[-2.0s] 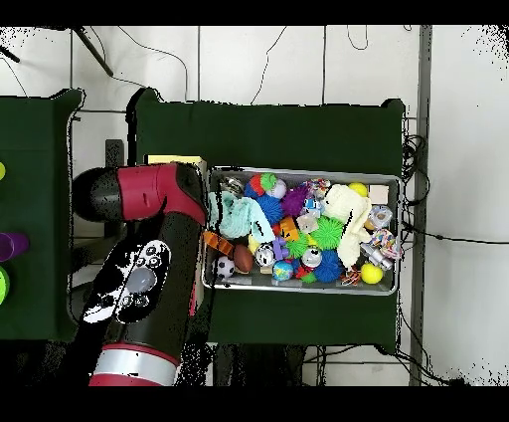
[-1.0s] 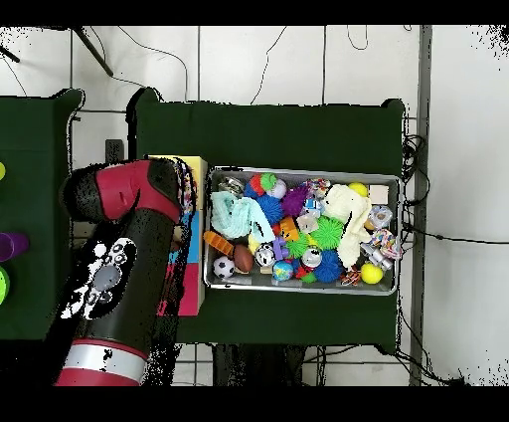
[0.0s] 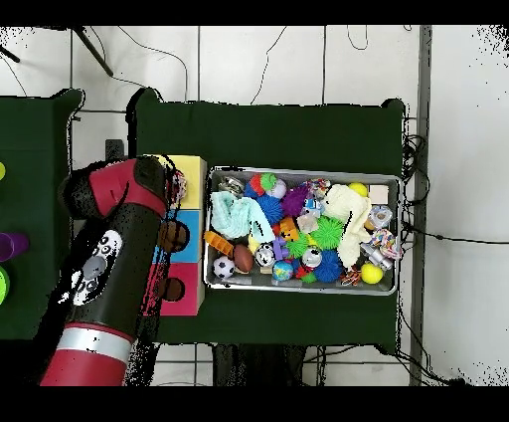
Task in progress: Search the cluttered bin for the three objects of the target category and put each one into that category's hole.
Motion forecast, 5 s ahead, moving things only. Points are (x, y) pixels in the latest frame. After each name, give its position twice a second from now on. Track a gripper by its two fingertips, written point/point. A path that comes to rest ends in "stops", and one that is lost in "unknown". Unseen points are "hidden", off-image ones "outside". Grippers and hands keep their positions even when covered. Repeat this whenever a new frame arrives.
gripper: (177, 179)/(177, 179) (184, 175)/(184, 175) (187, 178)/(187, 178) (181, 185)/(181, 185) (181, 185)/(181, 185) (189, 163)/(189, 163) (188, 160)/(188, 160) (190, 165)/(190, 165) (185, 173)/(185, 173) (163, 180)/(163, 180) (173, 184)/(173, 184)

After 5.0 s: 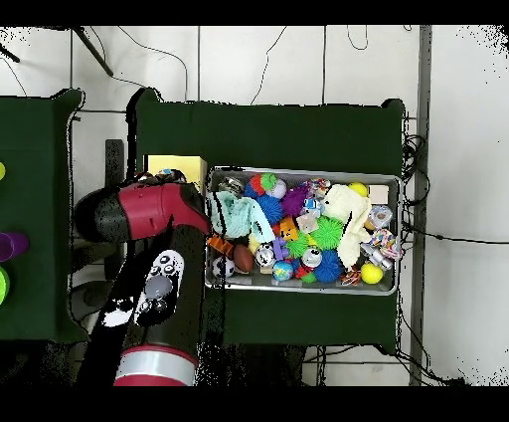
gripper: (173, 184)/(173, 184) (181, 181)/(181, 181) (181, 183)/(181, 183) (175, 191)/(175, 191) (178, 188)/(178, 188) (177, 189)/(177, 189) (178, 187)/(178, 187) (185, 180)/(185, 180) (186, 185)/(186, 185) (178, 204)/(178, 204) (170, 194)/(170, 194)

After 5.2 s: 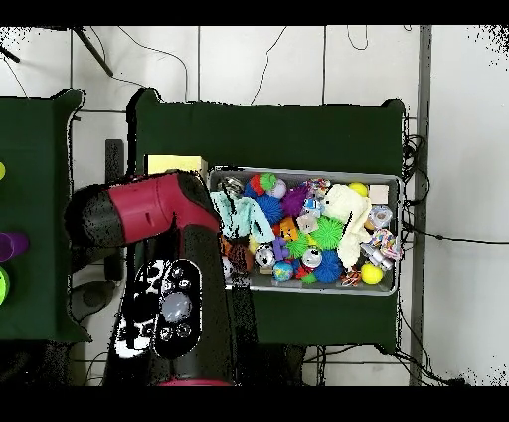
gripper: (170, 190)/(170, 190) (177, 192)/(177, 192) (173, 191)/(173, 191) (175, 188)/(175, 188) (186, 185)/(186, 185) (185, 185)/(185, 185) (179, 196)/(179, 196) (183, 196)/(183, 196) (198, 187)/(198, 187) (243, 187)/(243, 187) (253, 199)/(253, 199)

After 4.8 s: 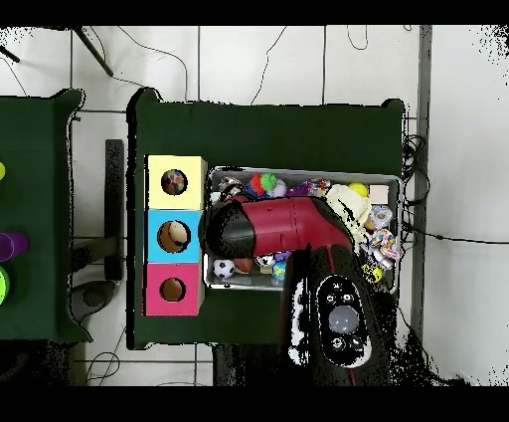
gripper: (252, 194)/(252, 194) (251, 199)/(251, 199) (249, 202)/(249, 202) (262, 207)/(262, 207) (272, 214)/(272, 214) (284, 218)/(284, 218) (284, 221)/(284, 221) (283, 223)/(283, 223) (290, 216)/(290, 216) (297, 208)/(297, 208) (295, 208)/(295, 208)

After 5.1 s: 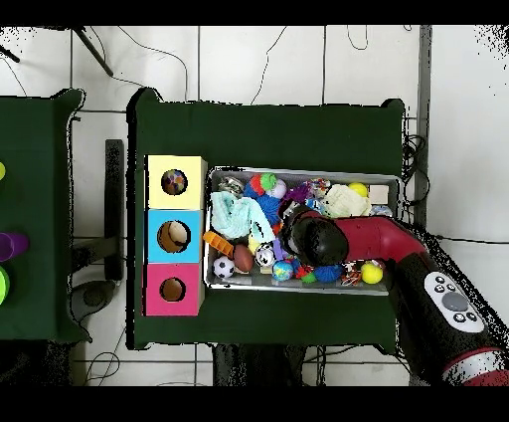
gripper: (294, 208)/(294, 208) (294, 208)/(294, 208) (306, 208)/(306, 208) (315, 208)/(315, 208) (305, 199)/(305, 199) (300, 198)/(300, 198) (314, 196)/(314, 196) (323, 197)/(323, 197) (321, 185)/(321, 185) (310, 181)/(310, 181) (307, 181)/(307, 181)

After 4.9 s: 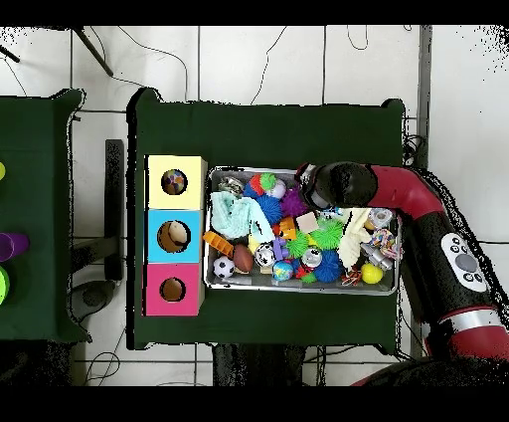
gripper: (306, 181)/(306, 181) (310, 182)/(310, 182) (324, 185)/(324, 185) (323, 182)/(323, 182) (314, 184)/(314, 184) (313, 184)/(313, 184) (313, 184)/(313, 184) (307, 180)/(318, 189) (307, 181)/(319, 189) (306, 182)/(317, 190) (310, 183)/(321, 191)

